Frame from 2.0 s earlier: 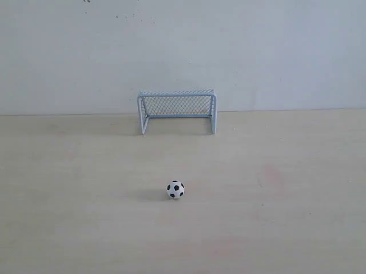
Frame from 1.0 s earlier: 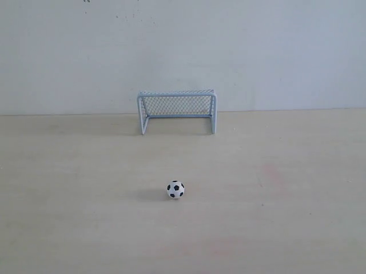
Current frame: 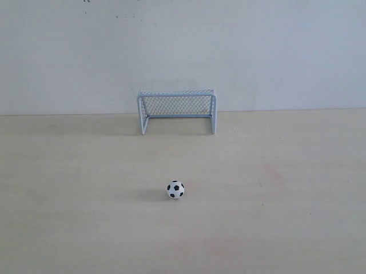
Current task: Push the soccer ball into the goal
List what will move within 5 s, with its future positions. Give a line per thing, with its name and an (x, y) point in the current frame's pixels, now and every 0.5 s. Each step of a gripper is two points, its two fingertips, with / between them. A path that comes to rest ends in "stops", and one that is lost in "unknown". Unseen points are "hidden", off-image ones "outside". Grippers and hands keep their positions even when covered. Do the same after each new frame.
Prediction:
robot's right gripper: outside (318, 153)/(318, 153) (201, 235)/(201, 234) (167, 186)/(167, 186) (173, 207)/(173, 207) (173, 212)/(173, 212) (178, 203)/(178, 203) (177, 210)/(177, 209) (178, 227)/(178, 227) (170, 219)/(170, 219) (173, 218)/(173, 218)

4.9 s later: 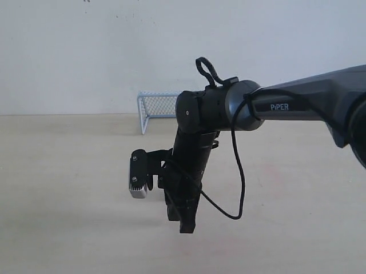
black and white soccer ball: hidden (184, 134) hidden hidden (209, 204) hidden hidden hidden hidden hidden hidden
robot's right gripper: (173, 218)/(173, 218) (156, 126)/(156, 126) (177, 119)/(177, 119) (207, 172)/(207, 171) (334, 240)/(334, 239) outside (353, 253)/(353, 253) (324, 180)/(325, 180) outside outside outside

